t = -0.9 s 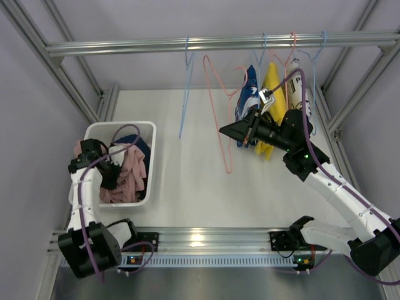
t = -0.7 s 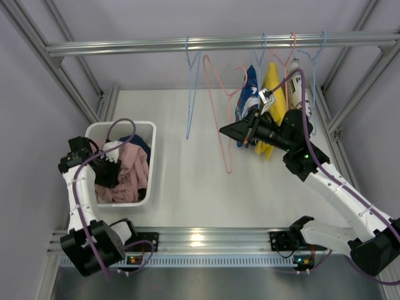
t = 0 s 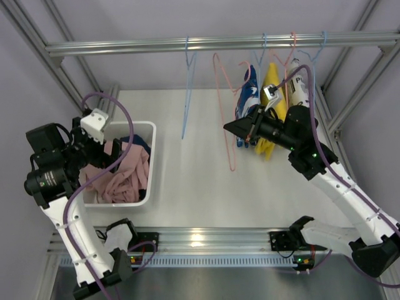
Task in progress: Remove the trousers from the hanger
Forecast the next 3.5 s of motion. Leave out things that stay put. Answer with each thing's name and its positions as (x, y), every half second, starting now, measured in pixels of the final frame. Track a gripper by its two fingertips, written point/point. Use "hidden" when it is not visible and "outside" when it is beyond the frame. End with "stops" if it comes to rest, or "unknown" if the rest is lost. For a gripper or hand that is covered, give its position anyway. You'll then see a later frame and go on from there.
pink wire hanger: (229, 104) (221, 86) (216, 83) (218, 79) (219, 84) stops
robot's left gripper: (102, 139)/(126, 152) (91, 123)/(118, 129) (88, 117)/(116, 122) (90, 118)/(117, 122) (101, 118)/(125, 122) (118, 122)/(141, 127) (128, 115)/(152, 122) unknown
robot's right gripper: (225, 125)/(225, 125) (213, 100)/(213, 101) (207, 96)/(208, 96) (210, 92)/(211, 93) (207, 100)/(216, 102) (221, 101)/(240, 101) (271, 105)/(298, 99) unknown

